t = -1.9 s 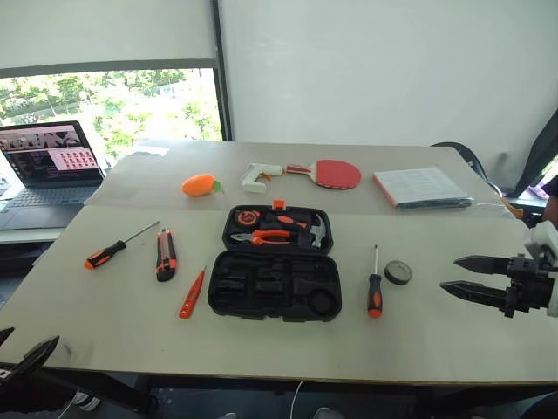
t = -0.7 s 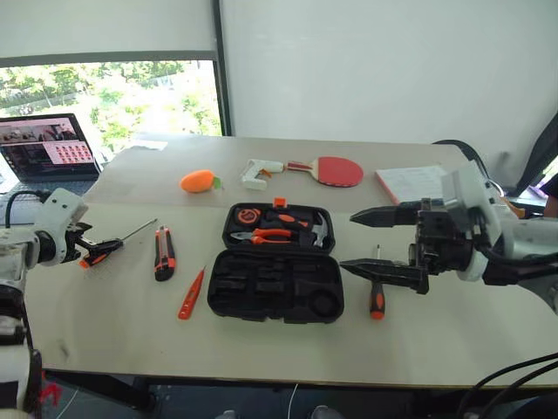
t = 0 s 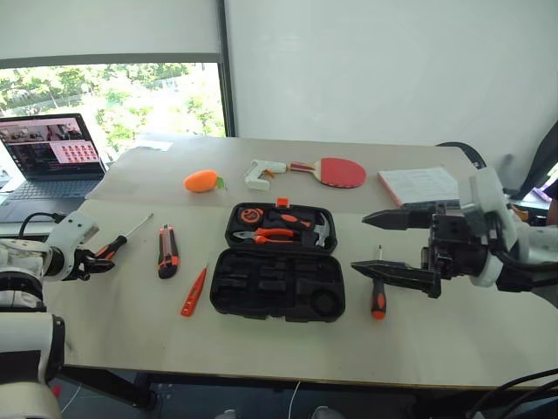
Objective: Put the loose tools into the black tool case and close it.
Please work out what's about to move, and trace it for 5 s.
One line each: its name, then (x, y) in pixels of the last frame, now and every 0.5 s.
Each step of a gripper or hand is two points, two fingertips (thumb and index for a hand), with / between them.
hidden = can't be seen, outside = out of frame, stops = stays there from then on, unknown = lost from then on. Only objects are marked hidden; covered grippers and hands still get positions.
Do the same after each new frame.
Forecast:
black and orange screwdriver: (120, 240) (138, 204) (203, 229) (268, 253) (277, 257) stops
left gripper: (115, 264)/(106, 258) (124, 228)/(118, 222) (180, 245)/(178, 236) (237, 262)/(239, 251) (247, 264)/(250, 253) (250, 269)/(259, 246) (268, 257)/(271, 249) (274, 251)/(275, 246) (278, 247)/(279, 238) (282, 243)/(283, 229) (282, 237)/(289, 208)
right gripper: (350, 264)/(361, 220) (358, 272)/(370, 229) (368, 278)/(384, 238) (378, 284)/(397, 248) (380, 284)/(402, 248) (377, 283)/(398, 248) (377, 286)/(398, 251) (379, 286)/(401, 253) (382, 284)/(408, 255) (386, 282)/(414, 256) (437, 334)/(477, 323)

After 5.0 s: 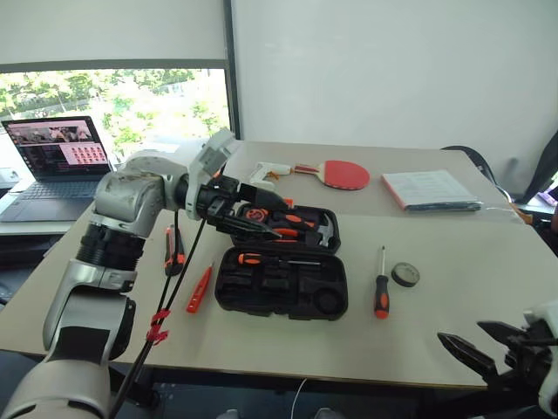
black and orange screwdriver: (380, 285) (380, 285) (378, 282) (394, 223) (316, 245) (302, 261) (294, 271) stops
left gripper: (282, 237)/(289, 208) (287, 251)/(295, 215) (285, 250)/(293, 212) (270, 242)/(275, 204) (232, 259)/(236, 222) (232, 258)/(237, 221) (233, 257)/(237, 220) (237, 256)/(240, 219) (235, 256)/(236, 219) (218, 264)/(214, 230) (202, 271)/(191, 241)
right gripper: (437, 334)/(477, 323) (384, 297)/(417, 293) (370, 294)/(388, 295) (391, 239)/(410, 239) (332, 256)/(336, 242) (320, 271)/(323, 253) (309, 277)/(312, 250) (300, 263)/(301, 257) (297, 269)/(299, 264) (301, 258)/(303, 254) (305, 247)/(306, 243)

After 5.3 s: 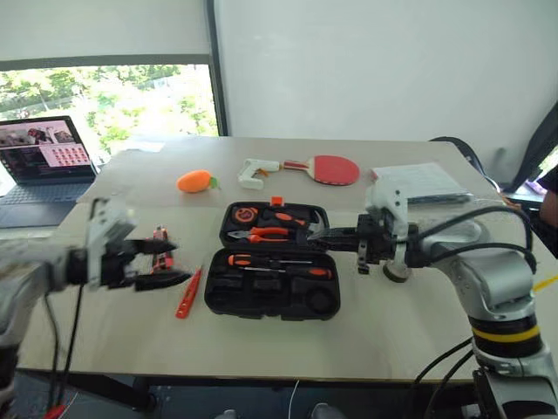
orange voltage tester pen: (194, 292) (194, 292) (194, 292) (195, 292) (193, 287) (188, 282) (214, 272) (250, 262) (253, 271) stops
left gripper: (192, 276)/(178, 247) (136, 319)/(110, 296) (188, 294)/(162, 281) (205, 294)/(189, 284) (201, 286)/(187, 279) (196, 283)/(183, 276) (217, 274)/(209, 266) (249, 267)/(246, 257) (249, 277)/(248, 266) (251, 280)/(250, 269) (246, 277)/(248, 261)
right gripper: (307, 241)/(309, 237) (307, 256)/(310, 240) (310, 277)/(316, 229) (308, 273)/(320, 225) (303, 273)/(318, 223) (315, 298)/(326, 248) (322, 309)/(333, 259) (325, 310)/(338, 261) (327, 306)/(342, 258) (326, 303)/(341, 256) (324, 301)/(340, 254)

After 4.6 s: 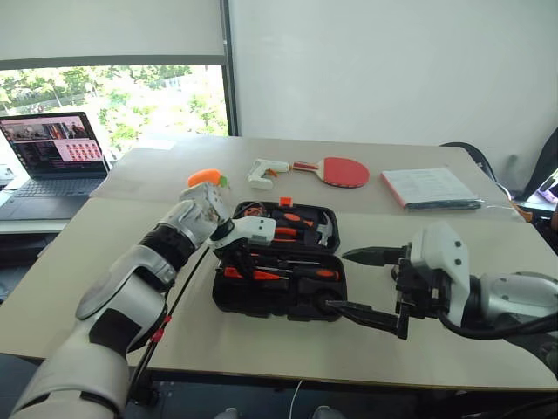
left gripper: (251, 280)/(250, 270) (245, 276)/(248, 259) (239, 272)/(245, 249) (240, 267)/(244, 252) (244, 269)/(247, 259) (248, 271)/(250, 266) (249, 272)/(251, 268) (238, 262)/(237, 255) (204, 256)/(193, 243) (200, 252)/(183, 242) (196, 249)/(172, 242)
right gripper: (325, 303)/(341, 256) (323, 300)/(340, 254) (322, 298)/(339, 251) (319, 299)/(336, 253) (319, 299)/(336, 254) (318, 299)/(336, 255) (318, 297)/(335, 253) (320, 291)/(336, 247) (322, 280)/(336, 237) (313, 285)/(327, 242) (305, 290)/(317, 246)

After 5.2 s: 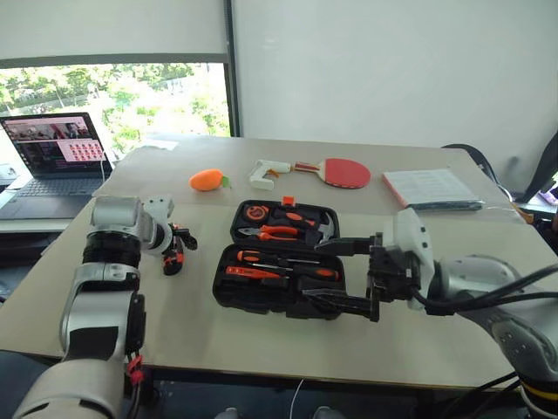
orange and black utility knife: (173, 250) (178, 250) (233, 233) (265, 293) stops
left gripper: (194, 247)/(168, 242) (186, 247)/(173, 244) (232, 240)/(232, 225) (262, 305)/(258, 287) (258, 302)/(255, 286) (250, 306)/(256, 272) (255, 278)/(259, 272) (252, 284)/(255, 279) (250, 289)/(253, 285) (263, 279)/(265, 275) (274, 258)/(275, 241)
right gripper: (302, 292)/(313, 248) (305, 291)/(319, 247) (319, 295)/(331, 250) (323, 299)/(340, 257) (324, 297)/(343, 256) (322, 301)/(339, 258) (323, 299)/(341, 258) (323, 299)/(341, 257) (323, 298)/(340, 257) (327, 296)/(346, 256) (385, 310)/(410, 279)
human hand: outside (14, 146)/(27, 133) (94, 173)/(99, 168) (112, 169)/(119, 162) (116, 163)/(124, 157) (120, 158)/(132, 150) stops

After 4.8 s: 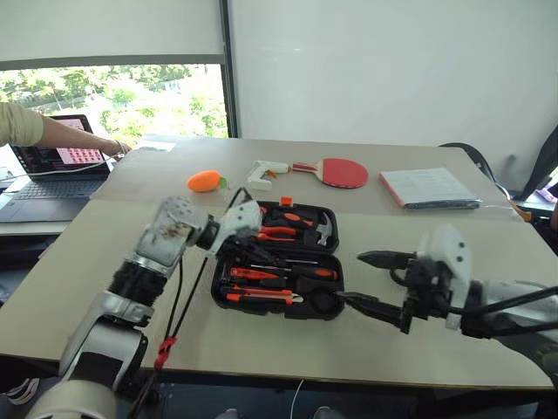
black tape roll: (403, 273) (403, 273) (403, 273) (403, 273) (397, 267) (353, 274) (326, 290) (326, 299) stops
left gripper: (279, 266)/(281, 261) (267, 245)/(266, 212) (269, 244)/(269, 207) (264, 246)/(262, 209) (263, 246)/(260, 206) (262, 248)/(259, 207) (262, 251)/(259, 210) (262, 250)/(260, 209) (245, 252)/(241, 224) (214, 264)/(211, 257) (220, 268)/(218, 264)
right gripper: (336, 294)/(356, 257) (458, 333)/(493, 312) (427, 291)/(454, 266) (399, 278)/(412, 265) (389, 271)/(400, 261) (342, 282)/(358, 269) (315, 301)/(333, 285) (316, 315)/(328, 287) (343, 293)/(352, 270) (362, 276)/(367, 271) (350, 277)/(353, 273)
human hand: (121, 157)/(131, 150) (125, 157)/(135, 150) (117, 158)/(126, 152) (37, 160)/(54, 160) outside outside outside outside outside outside outside

